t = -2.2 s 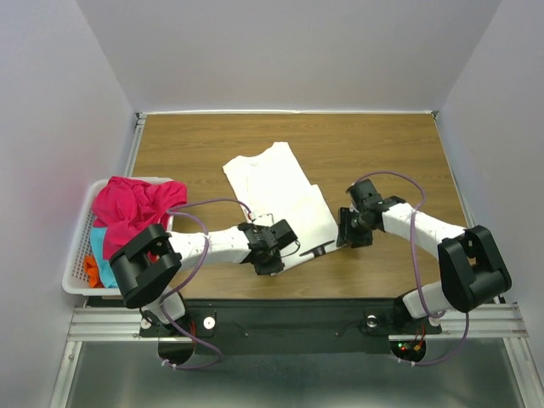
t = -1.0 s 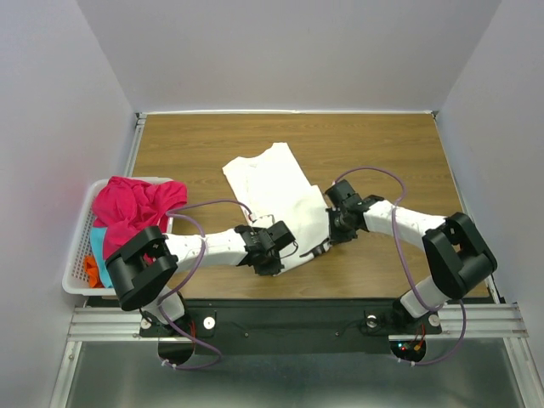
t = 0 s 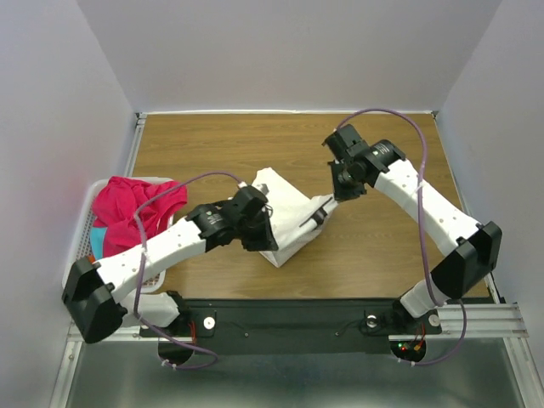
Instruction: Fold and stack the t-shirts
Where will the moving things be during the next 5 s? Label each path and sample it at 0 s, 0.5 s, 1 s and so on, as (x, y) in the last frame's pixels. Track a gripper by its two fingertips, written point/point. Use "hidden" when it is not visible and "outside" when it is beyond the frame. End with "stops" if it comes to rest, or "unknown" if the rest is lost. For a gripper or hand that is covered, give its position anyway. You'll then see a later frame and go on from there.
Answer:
white t-shirt with black print: (284, 216) (277, 209) (270, 203) (270, 204) (281, 215) (299, 232) (299, 212) (295, 205) (289, 204) (286, 204) (286, 200)
robot's left gripper: (276, 249)/(277, 249) (253, 230)/(254, 230) (239, 223)/(240, 222) (238, 230)/(239, 229) (250, 238)/(251, 238) (260, 241)/(261, 241) (263, 221)/(264, 221) (261, 209)/(262, 209) (250, 207)/(251, 207) (247, 193)/(248, 193) (259, 173)/(260, 173)
robot's right gripper: (342, 199)/(342, 199) (311, 169)/(311, 169) (290, 163)/(290, 163) (288, 194)/(288, 194) (302, 222)/(302, 222) (329, 227)/(329, 227) (339, 203)/(339, 203) (331, 201)/(331, 201) (326, 207)/(326, 207) (327, 201)/(327, 201) (326, 192)/(326, 192)

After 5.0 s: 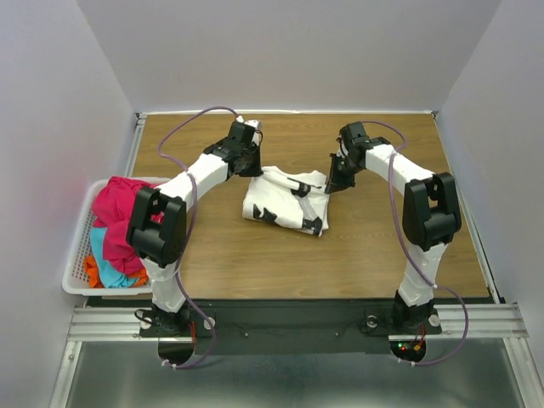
white t-shirt with black print: (286, 200) (284, 192) (282, 188) (281, 186) (281, 186) (281, 186) (281, 186) (281, 186) (281, 188) (275, 197) (277, 200)
robot's left gripper: (259, 173)/(260, 173) (252, 174)/(253, 174) (249, 179)/(250, 179) (232, 156)/(252, 153) (252, 176)/(262, 176) (253, 172)/(259, 172) (238, 160)/(255, 157) (258, 180)/(263, 179) (256, 202)/(256, 202) (254, 228)/(262, 226) (254, 183)/(259, 182)
robot's right gripper: (326, 192)/(326, 192) (318, 178)/(318, 178) (312, 167)/(313, 167) (309, 163)/(316, 165) (302, 171)/(305, 171) (298, 171)/(300, 171) (300, 154)/(305, 155) (289, 191)/(292, 192) (299, 218)/(300, 218) (309, 221)/(311, 221) (283, 164)/(285, 165)

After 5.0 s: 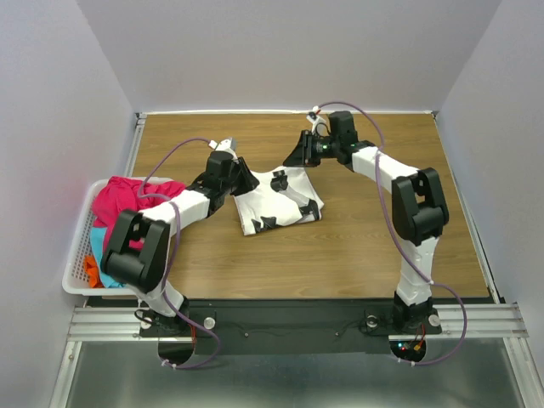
white t-shirt with black print: (277, 200) (275, 196) (276, 195) (276, 194) (276, 194) (277, 194) (276, 194) (277, 194) (276, 194) (273, 193) (292, 185)
robot's left gripper: (254, 183)/(259, 182) (241, 184)/(244, 182) (238, 175)/(244, 172) (256, 210)/(258, 210) (249, 222)/(249, 222) (244, 176)/(244, 176) (232, 174)/(232, 174) (235, 165)/(251, 159) (236, 197)/(256, 194) (210, 187)/(230, 182) (200, 192)/(219, 187)
robot's right gripper: (283, 165)/(285, 165) (284, 173)/(286, 174) (292, 167)/(294, 169) (267, 201)/(269, 202) (273, 206)/(276, 208) (288, 194)/(291, 195) (297, 210)/(300, 211) (302, 194)/(308, 196) (313, 198)/(327, 200) (298, 206)/(310, 207) (310, 199)/(310, 199)

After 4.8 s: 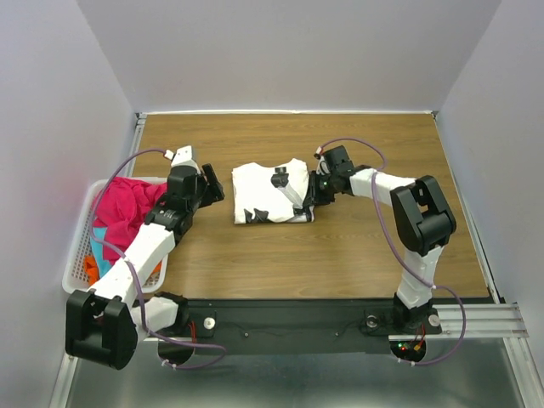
white t-shirt with black print: (272, 193) (321, 173) (406, 159) (420, 156) (425, 155) (425, 156) stops
robot's left gripper: (202, 191)/(221, 186) (197, 189)/(217, 184) (206, 191)/(225, 187) (209, 195)/(228, 191) (208, 179)/(228, 175) (194, 181)/(215, 176) (165, 179)/(187, 171) (103, 180)/(135, 164) (74, 176)/(109, 154) (101, 166)/(132, 146) unknown
robot's right gripper: (305, 205)/(307, 205) (358, 182)/(358, 182) (439, 176)/(439, 176) (459, 159)/(470, 158) (429, 149)/(446, 152) (377, 159)/(389, 164) (395, 165)/(409, 172) (440, 132)/(472, 148) (474, 169)/(512, 187) (461, 161)/(499, 176) unknown

